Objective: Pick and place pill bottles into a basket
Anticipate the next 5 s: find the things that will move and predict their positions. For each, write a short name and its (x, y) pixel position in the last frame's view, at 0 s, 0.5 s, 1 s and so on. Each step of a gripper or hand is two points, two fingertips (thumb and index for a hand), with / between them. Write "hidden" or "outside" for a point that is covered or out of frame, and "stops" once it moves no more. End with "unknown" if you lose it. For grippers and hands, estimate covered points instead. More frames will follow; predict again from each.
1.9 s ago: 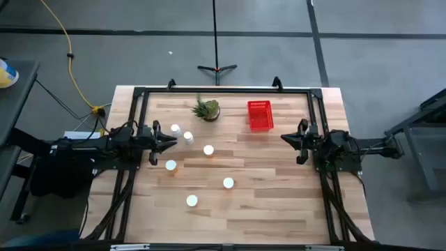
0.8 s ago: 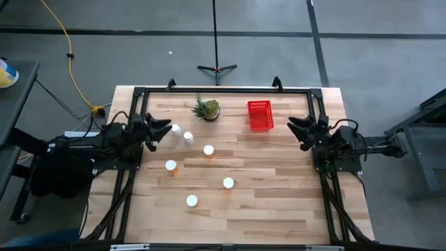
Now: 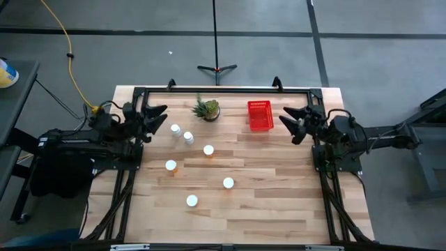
robot's left gripper: (168, 106)/(167, 115) (170, 107)/(170, 117) (172, 109)/(172, 118) (175, 115)/(175, 121) stops
robot's right gripper: (279, 116)/(282, 109) (265, 129)/(268, 117) (257, 143)/(258, 130) (254, 154)/(255, 141) (245, 168)/(246, 156) (235, 184)/(234, 170) (226, 192)/(224, 175) stops

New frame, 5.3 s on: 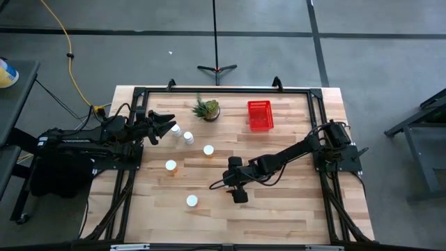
orange pill bottle with white cap: (229, 184) (229, 184) (229, 184) (228, 184) (227, 179) (226, 168) (226, 153) (231, 140) (237, 128) (244, 117) (250, 106)
robot's right gripper: (227, 192)/(225, 177) (227, 191)/(225, 179) (227, 189)/(226, 178) (227, 188)/(226, 179) (225, 182)/(225, 173) (223, 172)/(224, 163) (224, 157)/(225, 149) (230, 142)/(233, 134) (233, 132)/(237, 125) (241, 121)/(245, 115) (247, 109)/(252, 103)

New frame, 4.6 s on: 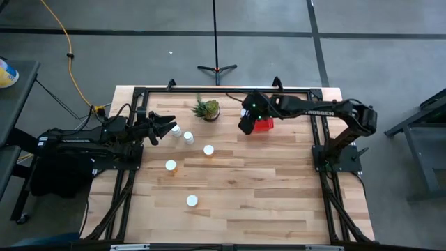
orange pill bottle with white cap: (245, 114) (252, 104) hidden hidden hidden hidden (262, 107) stops
robot's right gripper: (242, 118)/(246, 112) (248, 106)/(253, 101) (255, 97)/(262, 93) (258, 99)/(265, 96) (259, 104)/(266, 102) (258, 107)/(265, 104) stops

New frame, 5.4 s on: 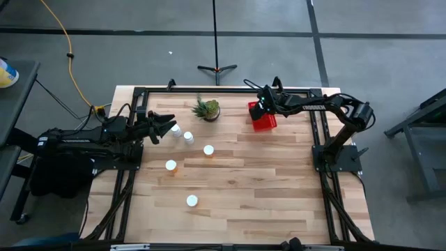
human hand: outside outside outside outside outside outside outside outside (38, 240)/(47, 234) (10, 236)/(13, 231) outside
robot's left gripper: (175, 116)/(177, 122) (175, 116)/(177, 122) (175, 116)/(177, 122) (176, 117)/(177, 124) (176, 117)/(177, 124) (176, 118)/(177, 124) (176, 119)/(178, 126) (180, 124)/(183, 134) (177, 128)/(182, 142) (170, 127)/(176, 137) (169, 120)/(179, 131)
robot's right gripper: (257, 109)/(265, 105) (255, 109)/(264, 105) (253, 104)/(262, 99) (242, 107)/(249, 101) (232, 118)/(237, 108) (231, 123)/(233, 110) (259, 122)/(261, 114) (259, 124)/(262, 118) stops

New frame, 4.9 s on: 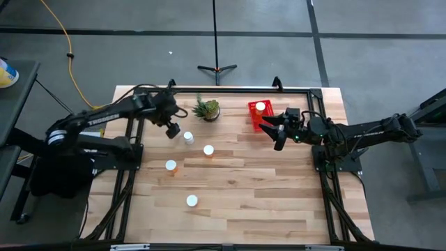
robot's left gripper: (170, 119)/(179, 130) (169, 123)/(179, 134) (172, 120)/(180, 133) (172, 124)/(180, 136) (172, 123)/(180, 136) (172, 124)/(180, 136) (173, 125)/(179, 135) (173, 125)/(178, 135) (173, 127)/(177, 134) (168, 129)/(171, 136) (170, 125)/(173, 132)

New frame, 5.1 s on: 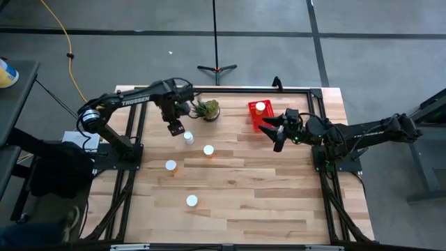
white pill bottle: hidden hidden (204, 130) (205, 129) (208, 128) (216, 125) (219, 124) (220, 123) (220, 123) (222, 124) (224, 124)
robot's left gripper: (172, 123)/(175, 131) (191, 119)/(193, 128) (200, 125)/(202, 134) (200, 125)/(201, 134) (203, 124)/(206, 132) (209, 122)/(215, 129) (210, 122)/(216, 127) (213, 122)/(220, 127) (213, 121)/(220, 128) (213, 118)/(219, 129) (224, 115)/(223, 130)
robot's right gripper: (259, 126)/(262, 119) (256, 128)/(260, 119) (236, 136)/(241, 123) (215, 138)/(220, 123) (212, 136)/(216, 121) (212, 136)/(216, 120) (212, 132)/(217, 117) (213, 130)/(218, 116) (214, 127)/(217, 119) (221, 127)/(224, 120) (225, 127)/(228, 120)

